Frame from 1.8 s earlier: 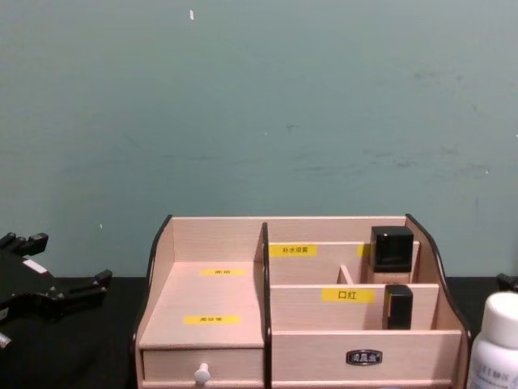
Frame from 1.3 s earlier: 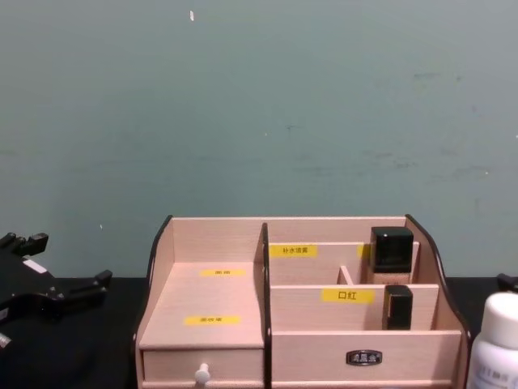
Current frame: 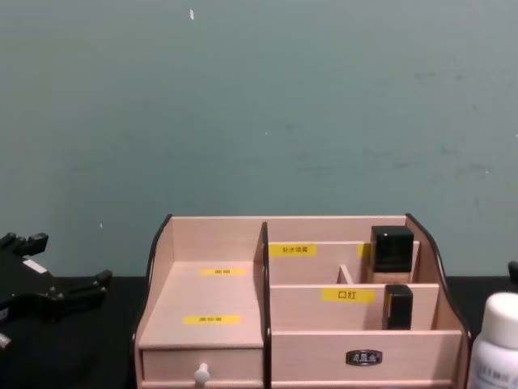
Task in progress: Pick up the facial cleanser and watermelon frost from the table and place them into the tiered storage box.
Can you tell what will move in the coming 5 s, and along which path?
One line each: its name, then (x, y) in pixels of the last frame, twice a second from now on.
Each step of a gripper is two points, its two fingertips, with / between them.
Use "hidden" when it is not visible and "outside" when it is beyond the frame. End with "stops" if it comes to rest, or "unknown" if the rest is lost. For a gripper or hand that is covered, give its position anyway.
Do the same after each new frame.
white spray bottle: (495, 384) (495, 384) (495, 384) (495, 384) (495, 384) (495, 384) (495, 384) (496, 384) (497, 384) (495, 383) (483, 361)
robot's right gripper: (516, 272)/outside outside outside outside outside outside outside outside/(510, 348) (465, 383)/(505, 351) (470, 379)/(501, 354) (458, 361)/(488, 337)

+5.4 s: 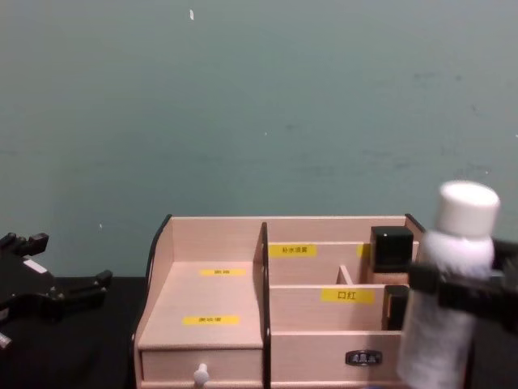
white spray bottle: (449, 289) (381, 214) (343, 192) (329, 194) (321, 203) (321, 217) (321, 232) (319, 244) (316, 255) (316, 254) (315, 259)
robot's right gripper: (417, 275)/(446, 253) (352, 202)/(383, 184) (316, 179)/(347, 164) (303, 182)/(334, 168) (295, 190)/(325, 177) (290, 201)/(320, 187) (293, 221)/(323, 207) (292, 234)/(321, 219) (290, 245)/(320, 229) (290, 244)/(320, 228) (283, 242)/(332, 216)

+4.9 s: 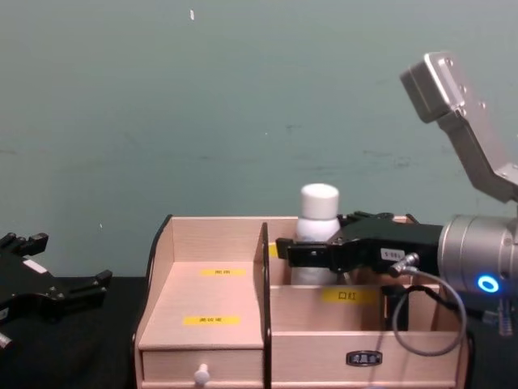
robot's right gripper: (283, 246)/(328, 222) (298, 202)/(347, 176) (327, 220)/(377, 189) (390, 327)/(446, 287) outside/(481, 379) outside outside outside outside outside outside

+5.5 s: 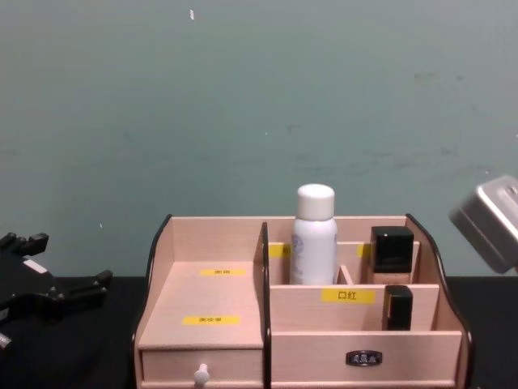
cream jar with blue lid: hidden hidden (347, 381) (294, 336) (236, 279) (222, 270) (220, 268) (218, 273) (218, 278) stops
robot's right gripper: outside outside outside (280, 327)/(325, 293) (216, 274)/(263, 245) (206, 262)/(251, 239) (204, 261)/(248, 240) (202, 269)/(245, 247) (199, 272)/(248, 246) (195, 263)/(257, 232) (228, 191)/(295, 160)

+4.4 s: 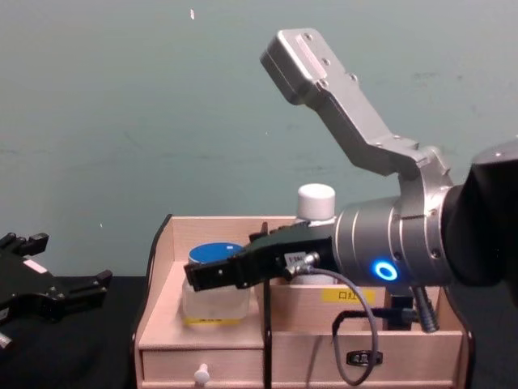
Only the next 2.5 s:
robot's right gripper: (194, 274)/(255, 242) (213, 206)/(278, 175) (348, 146)/(423, 122) (460, 184)/outside (458, 238)/outside (458, 234)/outside

